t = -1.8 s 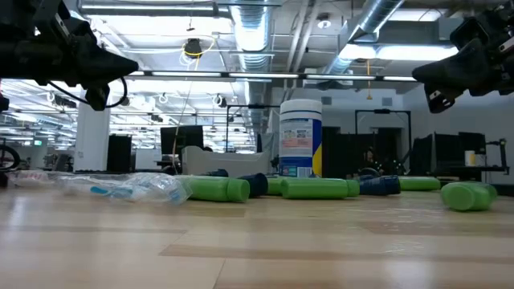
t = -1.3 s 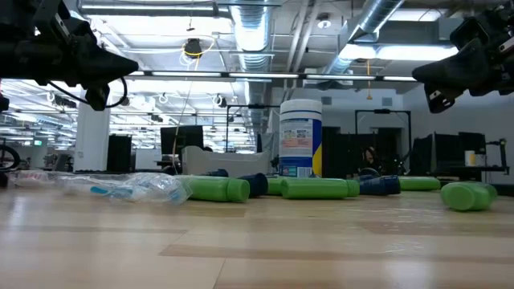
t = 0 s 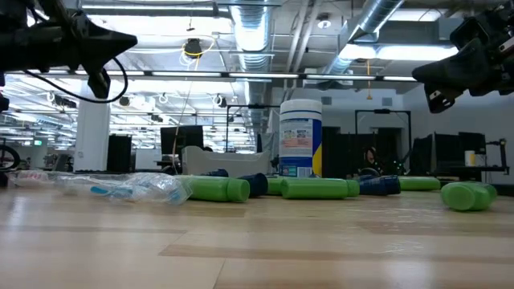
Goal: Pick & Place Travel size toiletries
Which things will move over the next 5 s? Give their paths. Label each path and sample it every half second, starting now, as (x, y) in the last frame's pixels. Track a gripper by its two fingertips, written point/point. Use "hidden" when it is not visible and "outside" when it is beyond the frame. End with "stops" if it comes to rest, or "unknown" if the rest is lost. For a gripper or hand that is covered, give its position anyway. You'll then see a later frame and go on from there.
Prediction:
red toothbrush in clear wrapper: (71, 178) (71, 178) (71, 178) (71, 178) (71, 178) (71, 178) (71, 178) (69, 178) (74, 173) (72, 56) hidden
robot's left gripper: (138, 41)/(138, 41) outside outside (217, 46)/(220, 18) (147, 122)/(155, 113) (115, 160)/(126, 158) (111, 185)/(117, 187) (113, 183)/(115, 185) (128, 172)/(129, 172) (140, 38)/(139, 36) outside

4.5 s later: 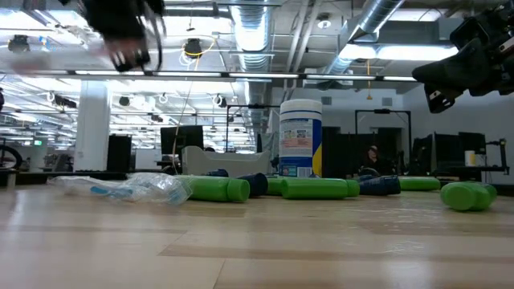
robot's left gripper: (140, 38)/(139, 36) outside outside outside outside outside outside outside outside outside outside

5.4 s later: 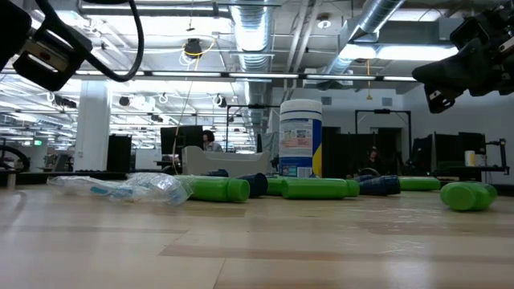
blue toothbrush in clear wrapper: (101, 189) (101, 189) (101, 189) (101, 189) (101, 189) (101, 189) (101, 189) (101, 189) (103, 188) (91, 186) (94, 146)
robot's left gripper: outside outside outside outside outside outside (167, 58)/(151, 37) (139, 151)/(105, 146) (119, 196)/(82, 196) (112, 202)/(97, 203) (127, 141)/(125, 141)

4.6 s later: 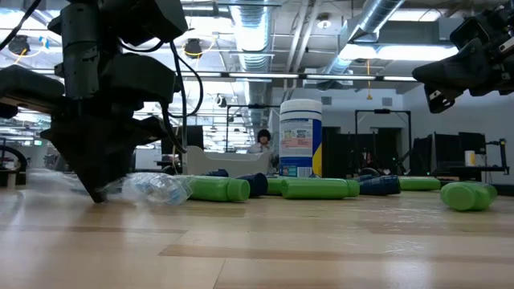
blue toothbrush in clear wrapper: (88, 185) (96, 136) hidden hidden hidden hidden hidden hidden hidden hidden hidden
blue toothbrush in clear wrapper: (159, 188) (159, 188) (159, 188) (159, 188) (159, 188) (159, 188) (159, 188) (158, 188) (155, 188) (158, 157) hidden
small green bottle: (211, 189) (211, 189) (211, 189) (211, 189) (211, 189) (211, 189) (211, 188) (215, 188) (226, 190) stops
robot's left gripper: (109, 203)/(101, 203) (127, 106)/(127, 106) outside outside outside (27, 12)/outside (177, 108)/(140, 99) (170, 185)/(133, 184) (161, 198)/(138, 198) (167, 164)/(161, 164) outside

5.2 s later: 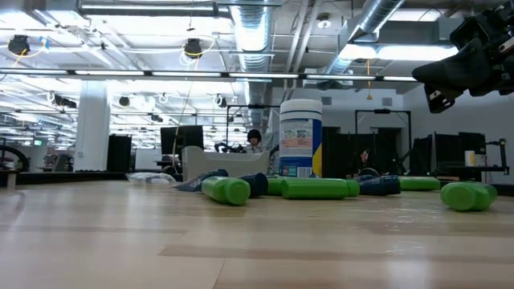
pale toothbrush in clear wrapper: (151, 179) (151, 179) (151, 179) (151, 179) (151, 179) (151, 179) (151, 179) (140, 181) (132, 182) stops
robot's left gripper: outside outside outside outside (125, 38)/(80, 12) (189, 119)/(193, 117) (177, 170)/(180, 173) (142, 184)/(153, 181) (139, 148)/(154, 139) (119, 163)/(139, 162) (114, 194)/(135, 196)

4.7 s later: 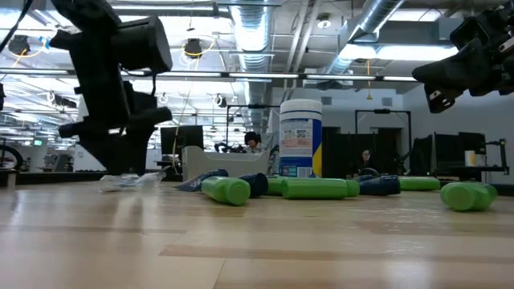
pale toothbrush in clear wrapper: (130, 182) (129, 181) (100, 130) (39, 22) hidden hidden hidden hidden hidden hidden hidden
robot's left gripper: (122, 177)/(143, 175) (117, 193)/(132, 194) (142, 158)/(144, 157) (3, 4)/outside outside outside outside outside outside outside outside

